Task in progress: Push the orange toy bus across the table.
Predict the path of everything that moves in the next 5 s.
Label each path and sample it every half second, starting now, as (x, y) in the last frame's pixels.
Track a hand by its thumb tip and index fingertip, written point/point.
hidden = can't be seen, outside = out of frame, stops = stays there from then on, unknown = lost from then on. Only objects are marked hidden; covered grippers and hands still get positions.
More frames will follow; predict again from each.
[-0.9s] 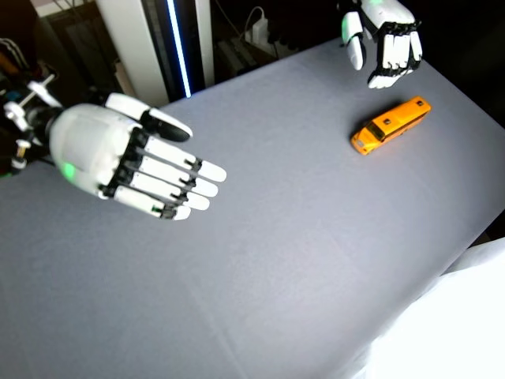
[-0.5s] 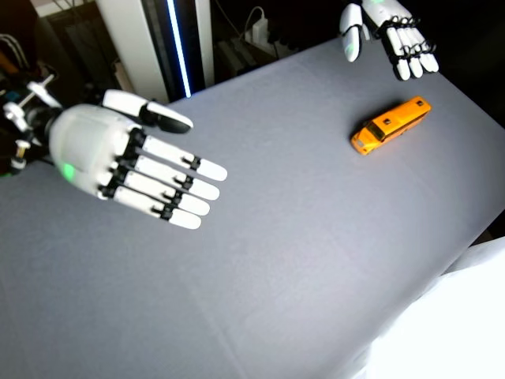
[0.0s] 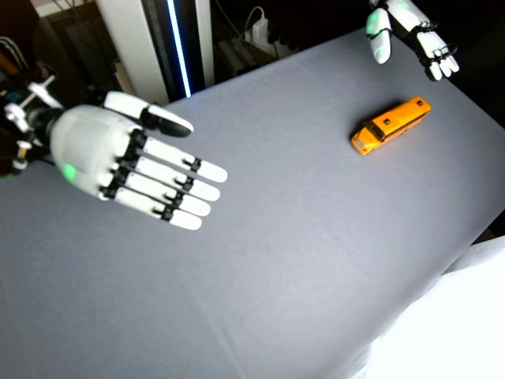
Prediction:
orange toy bus: (391, 125) (391, 125) (391, 125) (391, 125) (391, 125) (391, 125) (389, 126) (386, 128) (375, 134) (352, 147) (328, 160)
right robot hand: (382, 61)/(437, 78) (381, 69)/(431, 88) (382, 71)/(428, 89) (383, 72)/(426, 90) (388, 73)/(430, 89) (390, 76)/(430, 90) (386, 80)/(425, 95) (380, 84)/(420, 100) (373, 88)/(413, 105) (357, 93)/(396, 115) (334, 101)/(371, 129)

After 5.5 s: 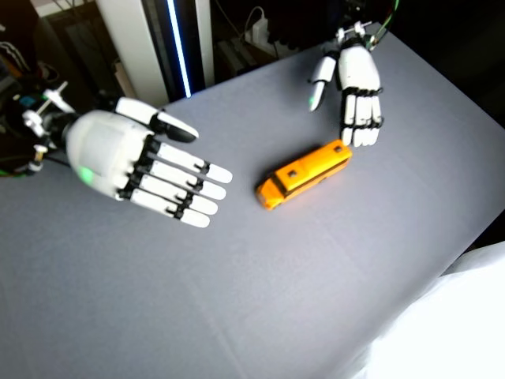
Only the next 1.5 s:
orange toy bus: (304, 174) (273, 191) (242, 209) (211, 227)
left robot hand: (196, 137)/(230, 178) (193, 127)/(226, 165) (189, 118)/(223, 152) (185, 108)/(220, 140)
right robot hand: (312, 109)/(346, 143) (317, 91)/(359, 122) (322, 74)/(372, 101) (327, 56)/(385, 80)

